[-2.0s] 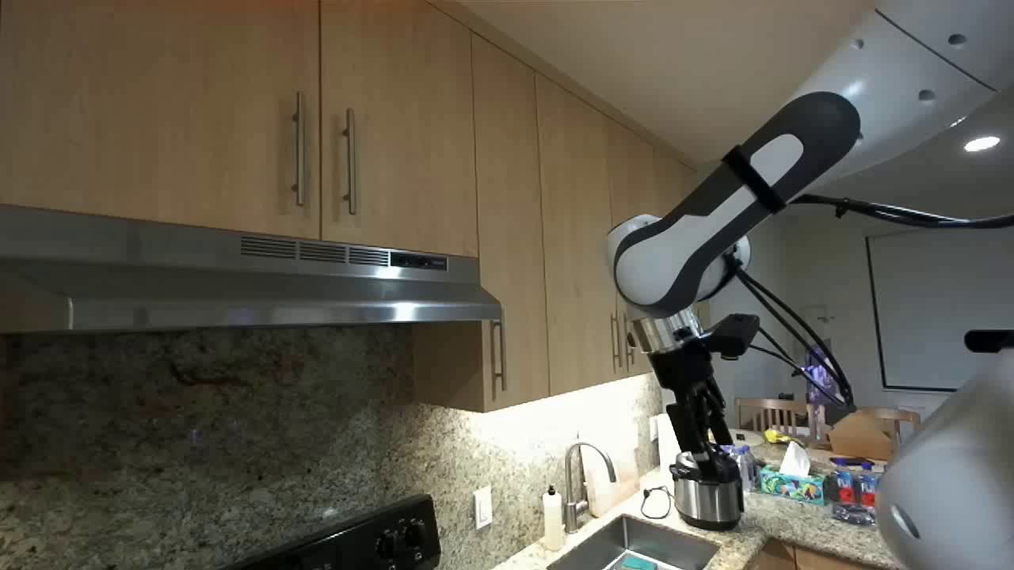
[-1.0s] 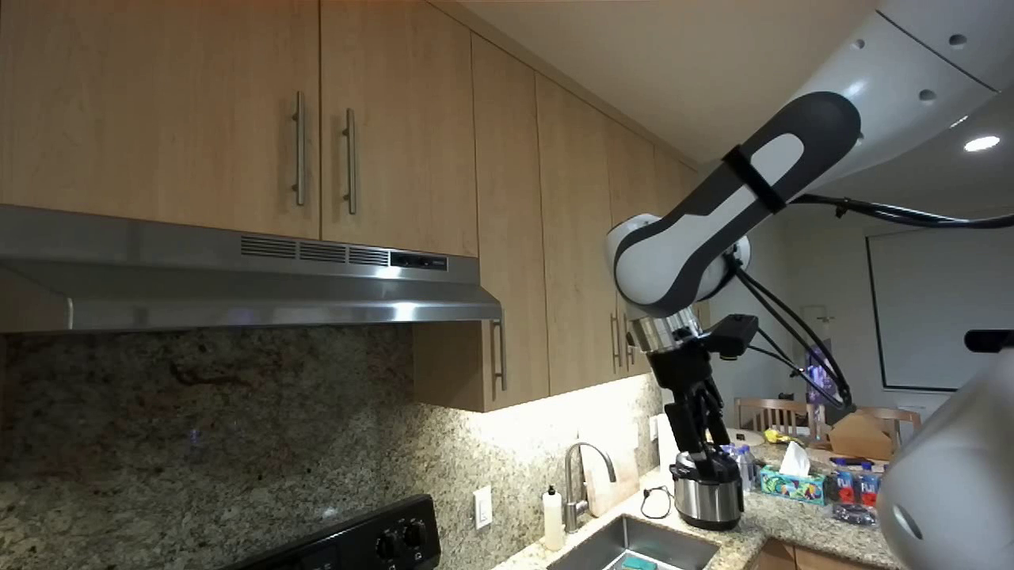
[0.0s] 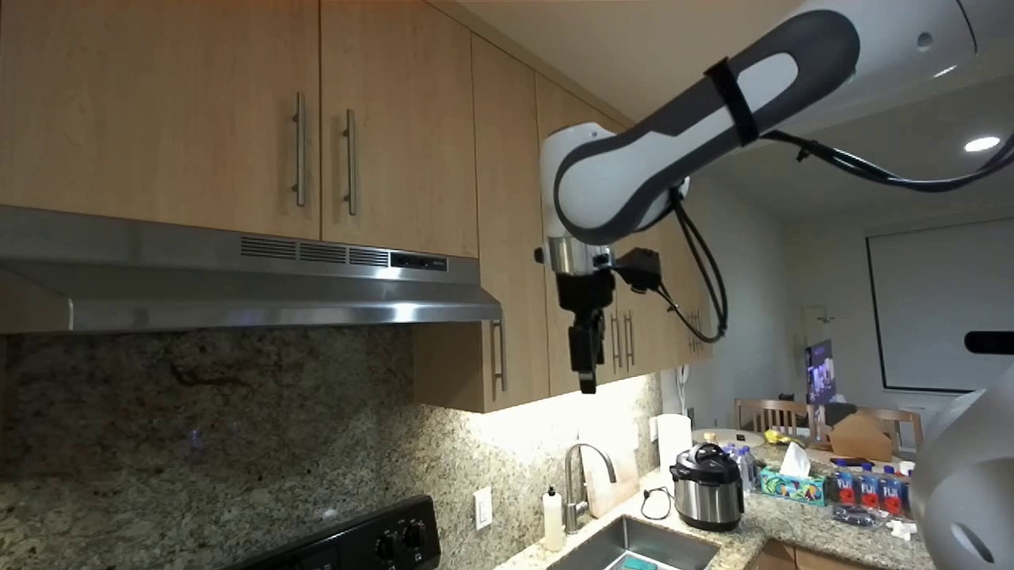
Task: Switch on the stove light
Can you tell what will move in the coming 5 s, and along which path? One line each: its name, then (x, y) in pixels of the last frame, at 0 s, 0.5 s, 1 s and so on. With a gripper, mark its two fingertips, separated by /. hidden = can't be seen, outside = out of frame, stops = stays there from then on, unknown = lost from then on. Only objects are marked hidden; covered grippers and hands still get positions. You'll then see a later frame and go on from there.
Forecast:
gripper: (598, 364)/(590, 391) (539, 304)/(521, 326) (515, 285)/(491, 298) (510, 275)/(486, 287) (510, 275)/(486, 287) (510, 275)/(486, 287) (510, 275)/(486, 287) (504, 263)/(483, 276) (477, 257)/(459, 269) (464, 262)/(446, 273) (464, 261)/(446, 273)

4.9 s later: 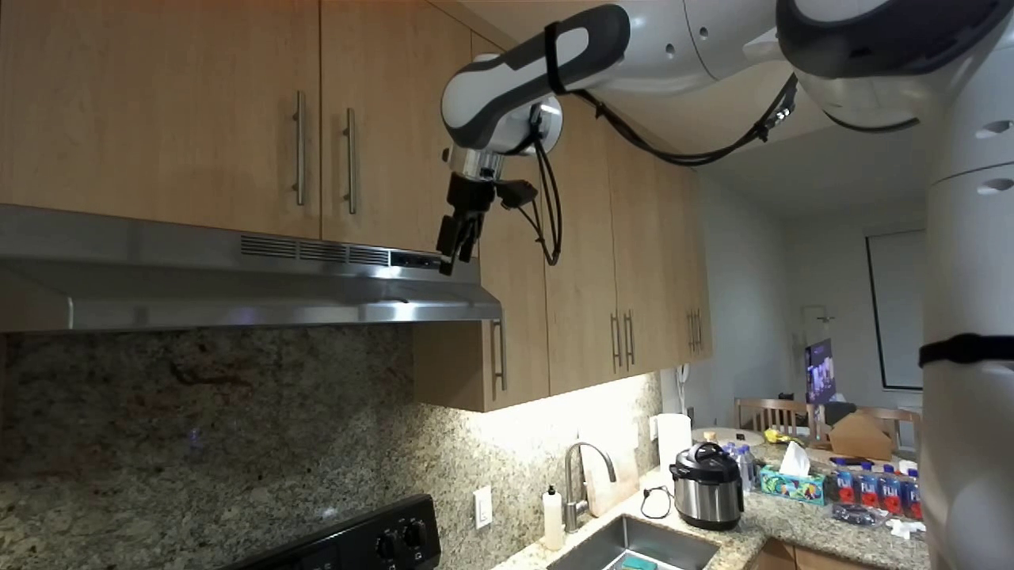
gripper: (464, 261)/(446, 273) (464, 261)/(446, 273) (465, 262)/(447, 273) (461, 254)/(451, 268) (456, 256)/(451, 269) (455, 266)/(454, 276) (463, 264)/(463, 272) (470, 266)/(471, 270) (466, 265)/(468, 271) (470, 267)/(475, 271) (483, 258)/(483, 264)

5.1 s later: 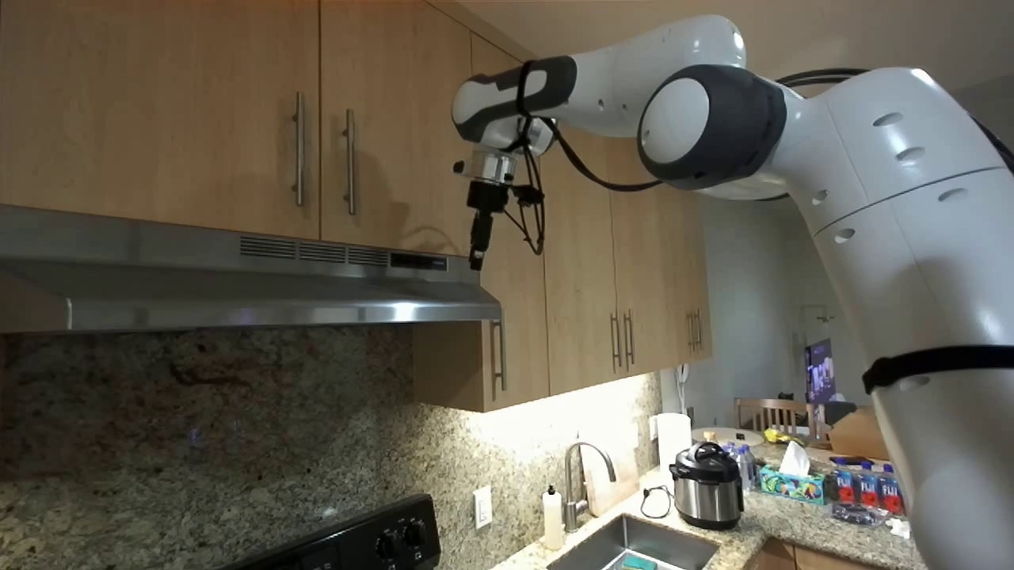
gripper: (476, 262)/(477, 269) (434, 275)/(436, 282) (427, 275)/(428, 284) (444, 269)/(444, 279) (445, 260)/(444, 272) (438, 259)/(438, 272) (434, 273)/(434, 286) (434, 272)/(434, 285) (435, 258)/(434, 272) (433, 256)/(432, 270) (441, 266)/(441, 279)

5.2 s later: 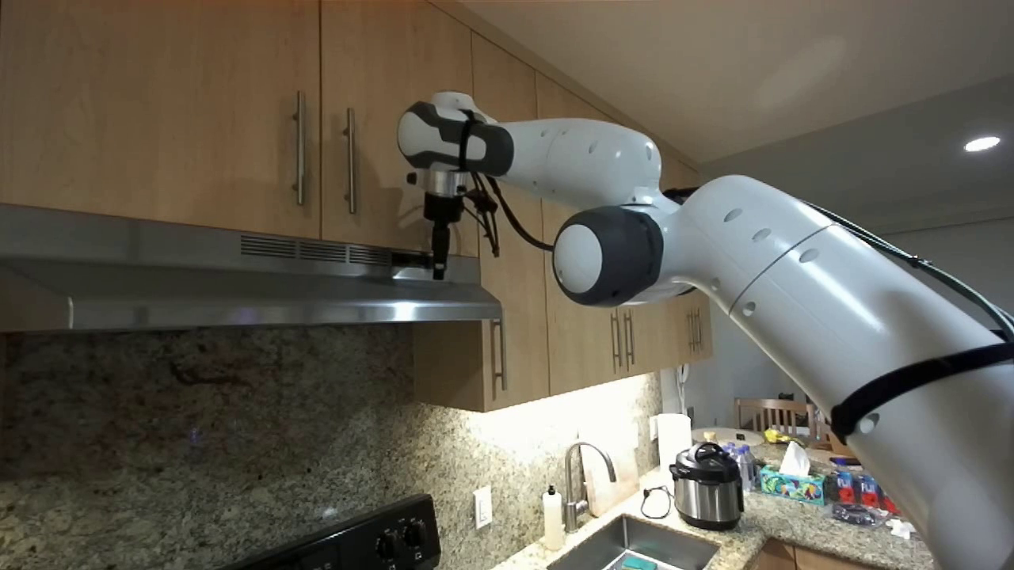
gripper: (440, 266)/(439, 279) (434, 266)/(433, 279) (426, 264)/(425, 277) (426, 263)/(426, 277) (431, 263)/(430, 276) (445, 263)/(443, 276) (437, 262)/(434, 275) (431, 264)/(429, 277) (430, 264)/(428, 277) (429, 264)/(427, 277) (418, 263)/(416, 277)

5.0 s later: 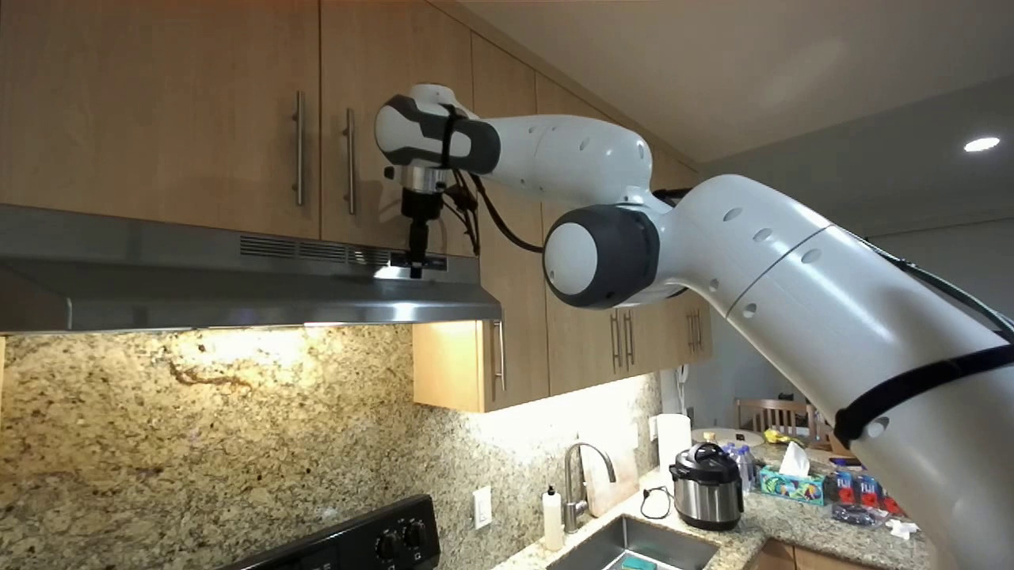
gripper: (418, 263)/(416, 277) (418, 263)/(417, 277) (415, 258)/(413, 270) (447, 261)/(439, 266) (467, 263)/(453, 266) (468, 262)/(454, 266) (478, 260)/(464, 265) (503, 265)/(488, 269) (510, 269)/(494, 273) (512, 271)/(497, 275) (533, 280)/(520, 284)

